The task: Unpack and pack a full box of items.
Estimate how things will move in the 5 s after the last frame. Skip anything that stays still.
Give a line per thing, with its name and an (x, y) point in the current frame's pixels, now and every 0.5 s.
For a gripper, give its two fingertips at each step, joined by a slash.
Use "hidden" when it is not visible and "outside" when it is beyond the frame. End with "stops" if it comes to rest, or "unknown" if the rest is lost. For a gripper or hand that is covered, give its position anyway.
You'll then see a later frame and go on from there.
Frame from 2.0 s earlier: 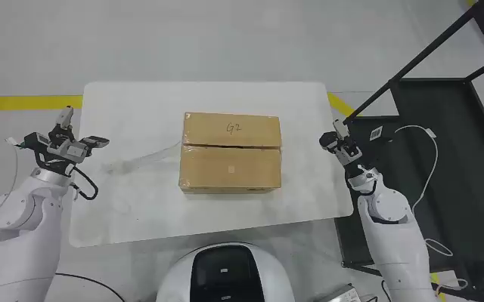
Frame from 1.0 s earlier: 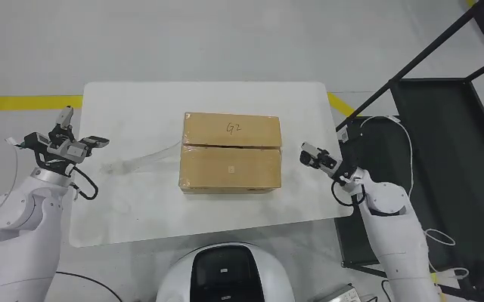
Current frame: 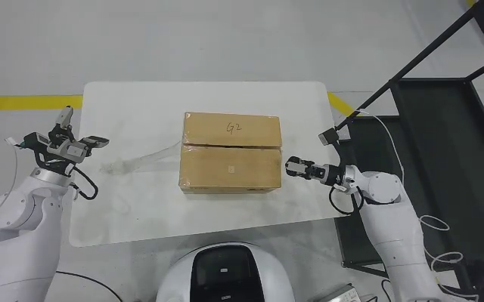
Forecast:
cardboard box: (231, 153) (231, 153) (231, 153) (231, 153) (231, 162) (231, 166) (231, 162) (232, 166) stops
robot's left gripper: (104, 133)/(66, 106) (104, 133)/(66, 106) (104, 133)/(66, 106) (104, 133)/(66, 106) (104, 133)/(66, 106) (104, 133)/(66, 106) (104, 133)/(66, 106) (104, 133)/(66, 106) (104, 133)/(66, 106) (129, 138)/(97, 107) (176, 145)/(153, 106)
robot's right gripper: (289, 166)/(285, 164) (281, 154)/(280, 157) (277, 157)/(273, 161) (290, 160)/(276, 163) (278, 206)/(270, 196) (253, 225)/(260, 212) (249, 211)/(263, 202) (256, 215)/(264, 205) (311, 173)/(295, 175) (331, 160)/(307, 165) (331, 160)/(307, 165)

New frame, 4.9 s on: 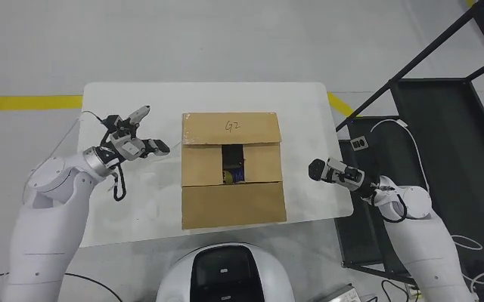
cardboard box: (232, 168) (232, 168) (232, 168) (232, 168) (232, 166) (232, 153) (232, 156) (233, 164) (233, 158) stops
robot's left gripper: (170, 143)/(146, 105) (180, 152)/(163, 110) (186, 154)/(175, 117) (195, 147)/(187, 116) (204, 118)/(189, 84) (204, 93)/(200, 62) (195, 93)/(195, 58) (187, 106)/(198, 76) (176, 89)/(167, 54) (168, 119)/(157, 96) (160, 134)/(140, 126)
robot's right gripper: (331, 160)/(307, 165) (331, 160)/(307, 165) (331, 160)/(307, 165) (331, 160)/(307, 165) (331, 160)/(307, 165) (331, 160)/(307, 165) (331, 160)/(307, 165) (331, 160)/(307, 165) (329, 161)/(306, 166) (266, 157)/(268, 161) (241, 152)/(251, 159)

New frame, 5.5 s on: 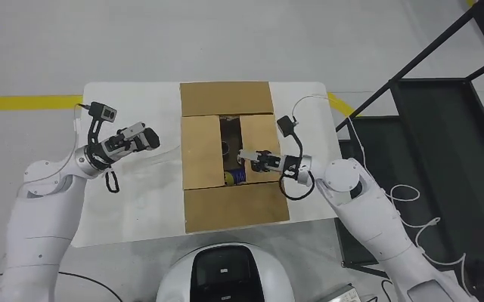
robot's left gripper: (160, 134)/(141, 125) (144, 134)/(135, 126) (139, 117)/(112, 103) (145, 122)/(117, 105) (156, 142)/(147, 120) (171, 145)/(169, 124) (177, 141)/(175, 121) (186, 130)/(185, 114) (225, 128)/(236, 115) (227, 125)/(238, 112) (234, 129)/(250, 114)
robot's right gripper: (240, 153)/(250, 160) (202, 163)/(224, 170) (179, 175)/(197, 173) (134, 187)/(161, 182) (156, 176)/(176, 171) (221, 164)/(227, 163) (233, 162)/(235, 162) (260, 159)/(260, 163) (276, 164)/(275, 169) (276, 163)/(275, 169) (272, 165)/(272, 171)

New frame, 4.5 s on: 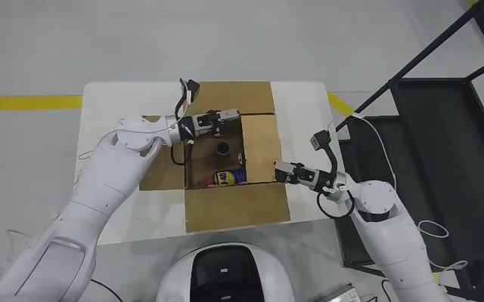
WD-40 spray can: (234, 177) (234, 177) (235, 178) (236, 178) (236, 178) (236, 178) (234, 178) (230, 177) (224, 175) stops
robot's left gripper: (227, 125)/(238, 112) (234, 129)/(250, 114) (245, 133)/(263, 118) (269, 132)/(282, 118) (282, 140)/(297, 130) (266, 139)/(276, 136) (228, 119)/(235, 120) (174, 114)/(170, 108) (143, 119)/(128, 109) (128, 122)/(98, 107) (108, 122)/(80, 107)
robot's right gripper: (276, 163)/(275, 169) (272, 165)/(272, 171) (271, 172)/(272, 177) (261, 197)/(264, 195) (269, 182)/(268, 185) (302, 154)/(295, 160) (297, 144)/(307, 155) (274, 149)/(287, 159) (265, 142)/(277, 151) (238, 147)/(265, 135) (212, 154)/(247, 138)

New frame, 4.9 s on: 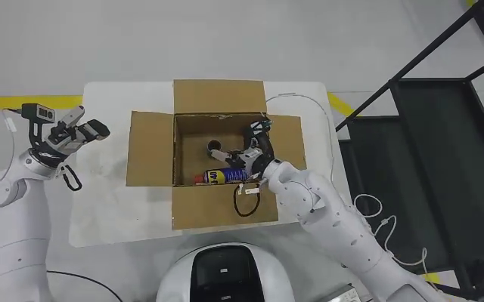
short metal pipe: (214, 149) (214, 149) (214, 149) (214, 149) (214, 149) (215, 149) (215, 150) (246, 149) (285, 147) (324, 145) (319, 144)
robot's right gripper: (210, 154)/(244, 138) (211, 157)/(247, 142) (205, 158)/(241, 140) (190, 157)/(227, 140) (190, 155)/(225, 140) (202, 145)/(213, 141) (204, 143)/(215, 138) (237, 136)/(250, 131) (291, 131)/(304, 128) (319, 139)/(331, 137) (312, 139)/(322, 137)

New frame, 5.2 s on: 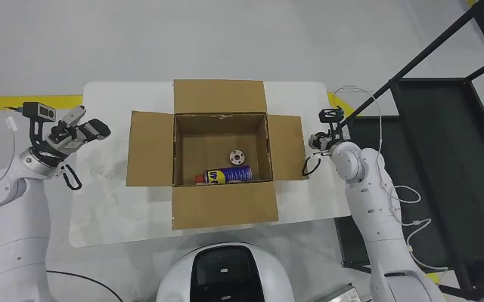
robot's right gripper: (310, 136)/(320, 135) (309, 134)/(319, 136) (304, 128)/(338, 134) (269, 127)/(310, 116) (217, 154)/(253, 128) (209, 156)/(246, 131) (209, 156)/(246, 131) (209, 156)/(246, 131) (209, 156)/(246, 131) (209, 157)/(246, 133) (216, 154)/(254, 144)

